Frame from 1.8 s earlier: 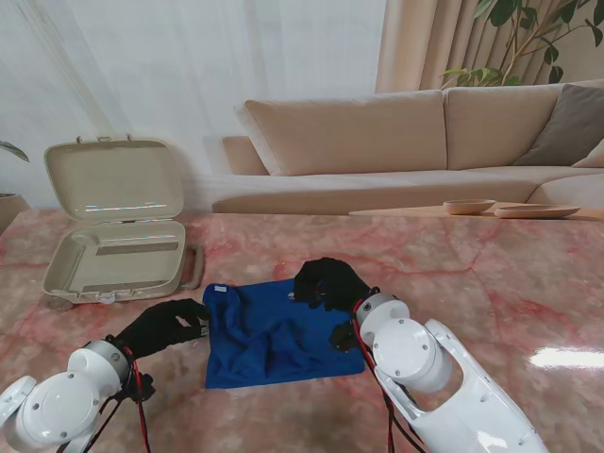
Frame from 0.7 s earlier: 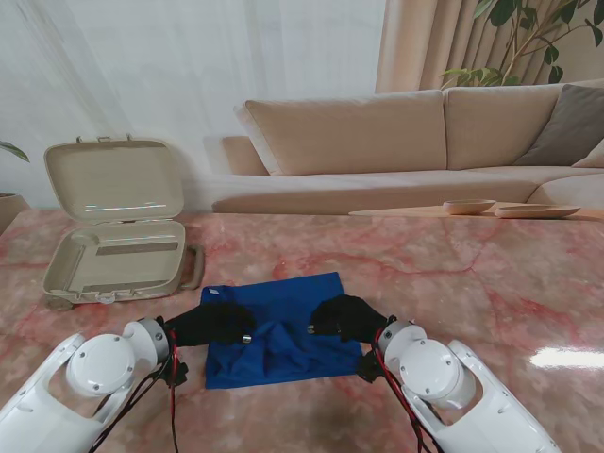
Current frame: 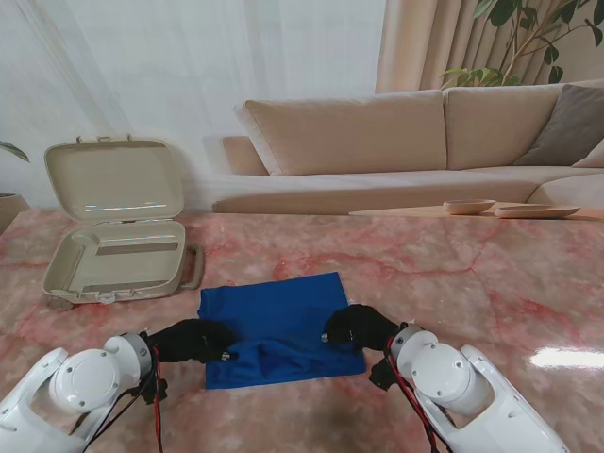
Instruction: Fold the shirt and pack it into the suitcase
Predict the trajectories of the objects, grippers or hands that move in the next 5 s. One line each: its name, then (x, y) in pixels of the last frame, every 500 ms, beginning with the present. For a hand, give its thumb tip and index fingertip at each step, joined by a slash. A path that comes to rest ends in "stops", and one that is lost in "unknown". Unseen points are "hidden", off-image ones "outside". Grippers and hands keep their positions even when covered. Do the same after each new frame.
blue shirt: (280, 333) (280, 333) (280, 333) (287, 332) (299, 329) (311, 326) stops
left hand: (227, 357)/(235, 342) (216, 348)/(220, 337) (223, 340)/(226, 327) (227, 345)/(232, 333) (239, 340)/(244, 329) (251, 335)/(255, 324) (248, 332)/(253, 320) (249, 335)/(252, 323) stops
right hand: (324, 338)/(327, 328) (331, 332)/(334, 322) (311, 319)/(314, 309) (314, 323)/(317, 313) (335, 317)/(339, 308) (356, 311)/(362, 303) (366, 311)/(378, 303) (365, 315)/(380, 306) (365, 315)/(381, 307) (360, 317)/(377, 306) (362, 323)/(370, 310)

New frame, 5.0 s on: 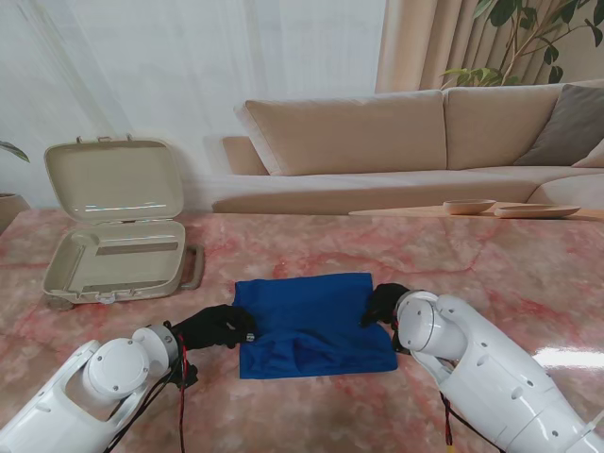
blue shirt: (312, 327) (312, 327) (314, 327) (318, 325) (314, 321) (310, 317) (302, 318) (295, 321) (292, 323) stops
left hand: (252, 338)/(255, 327) (252, 338)/(256, 327) (252, 339)/(257, 328) (261, 343)/(267, 333) (268, 340)/(275, 329) (275, 338)/(283, 325) (276, 337)/(282, 324) (274, 338)/(277, 324) (268, 333)/(270, 319) (257, 325)/(260, 310) (247, 316)/(251, 302)
right hand: (362, 323)/(370, 310) (361, 323)/(368, 308) (367, 321)/(372, 305) (367, 312)/(373, 296) (349, 303)/(354, 287) (331, 293)/(336, 277) (305, 298)/(311, 282) (281, 308)/(286, 291) (276, 311)/(280, 296) (282, 311)/(288, 298) (289, 311)/(295, 301)

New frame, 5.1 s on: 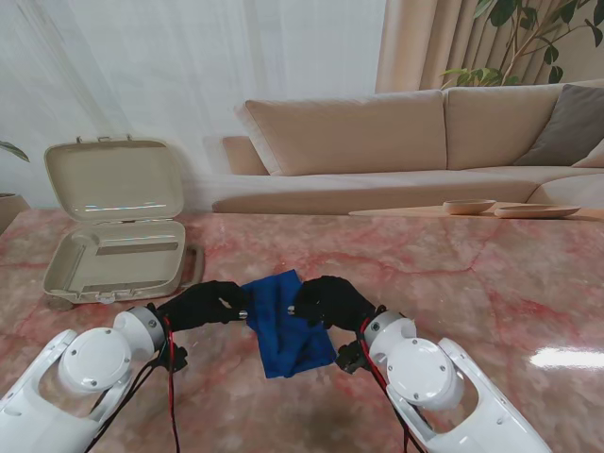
blue shirt: (288, 325) (288, 327) (287, 330) (288, 332) (287, 332) (287, 331) (286, 332) (287, 338) (293, 344) (298, 351) (298, 354)
left hand: (244, 314)/(249, 300) (264, 294)/(268, 281) (273, 295)/(277, 284) (265, 306)/(270, 295) (253, 303)/(257, 292) (248, 297)/(252, 287) (253, 292)/(256, 283) (244, 315)/(247, 303) (242, 340)/(246, 327) (243, 365)/(247, 352) (237, 366)/(242, 353)
right hand: (291, 310)/(296, 301) (291, 332)/(295, 321) (288, 346)/(292, 336) (291, 352)/(295, 342) (301, 350)/(306, 340) (311, 352)/(316, 342) (320, 359)/(325, 349) (325, 355)/(330, 346) (333, 347)/(339, 339) (343, 337)/(348, 333) (345, 324)/(351, 322)

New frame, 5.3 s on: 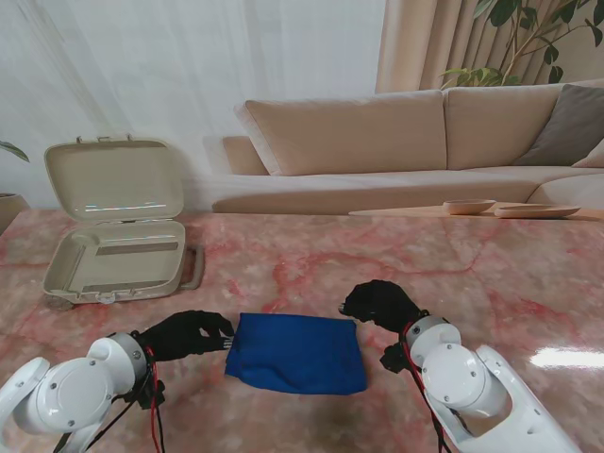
left hand: (229, 344)/(232, 332) (216, 321)/(219, 309) (187, 315)/(188, 302) (172, 319)/(171, 304) (141, 314)/(137, 295) (118, 309)/(116, 283) (117, 309)/(116, 278) (117, 308)/(120, 282) (117, 308)/(126, 288) (120, 308)/(130, 293) (129, 304)/(141, 289)
right hand: (342, 309)/(346, 304) (304, 317)/(307, 308) (290, 330)/(291, 319) (293, 348)/(292, 336) (293, 346)/(292, 334) (289, 330)/(288, 319) (297, 320)/(298, 310) (305, 315)/(306, 306) (311, 310)/(314, 302) (315, 308)/(319, 300) (317, 308)/(321, 301)

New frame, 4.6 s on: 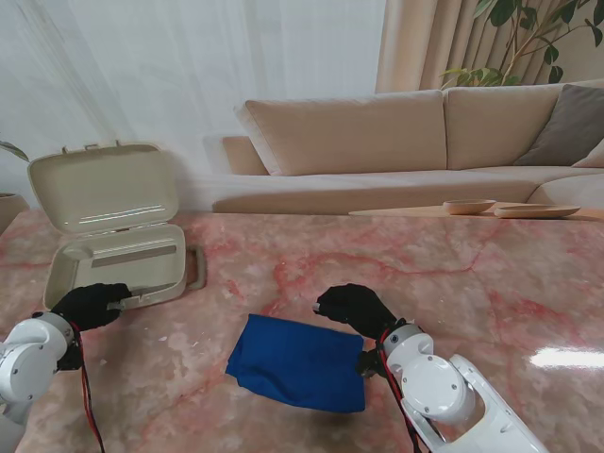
small beige suitcase: (113, 228) (119, 226) (144, 222) (170, 218) (198, 213) (227, 212) (252, 212) (272, 214) (292, 215) (304, 216) (311, 217)
left hand: (121, 308)/(130, 293) (130, 303)/(142, 288) (155, 299)/(168, 284) (182, 296)/(194, 280) (212, 295)/(223, 275) (238, 294)/(247, 275) (257, 293)/(268, 275) (271, 294)/(282, 277) (285, 295)/(296, 279) (296, 296)/(307, 280) (305, 296)/(315, 281)
right hand: (316, 308)/(320, 300) (317, 308)/(321, 301) (319, 309)/(323, 302) (322, 310)/(325, 304) (325, 310)/(329, 305) (328, 310)/(332, 307) (333, 310)/(337, 307) (338, 310)/(341, 308) (343, 310)/(346, 310) (345, 311)/(348, 312) (346, 311)/(349, 314)

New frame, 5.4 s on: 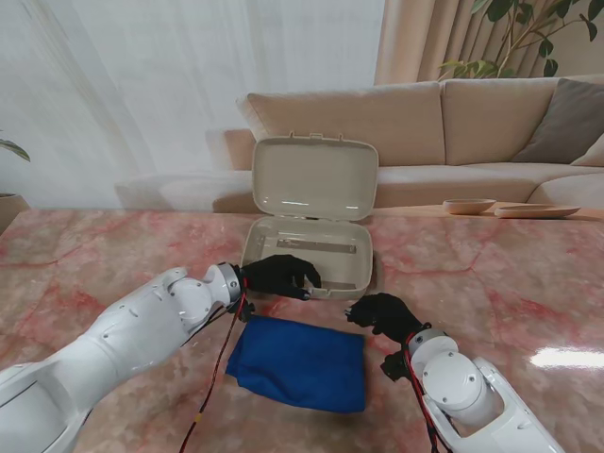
left hand: (308, 296)/(319, 285) (312, 285)/(320, 271) (304, 299)/(310, 281) (290, 326)/(294, 302) (285, 347)/(290, 315) (283, 356)/(288, 320) (280, 361)/(288, 322) (278, 361)/(289, 319) (277, 362)/(290, 319) (278, 363)/(290, 321) (278, 360)/(292, 327)
right hand: (346, 311)/(349, 314) (346, 311)/(348, 314) (338, 322)/(344, 314) (328, 340)/(337, 316) (323, 354)/(332, 320) (320, 360)/(328, 322) (318, 363)/(324, 324) (318, 365)/(323, 325) (318, 363)/(321, 322) (322, 364)/(322, 320) (327, 369)/(323, 326)

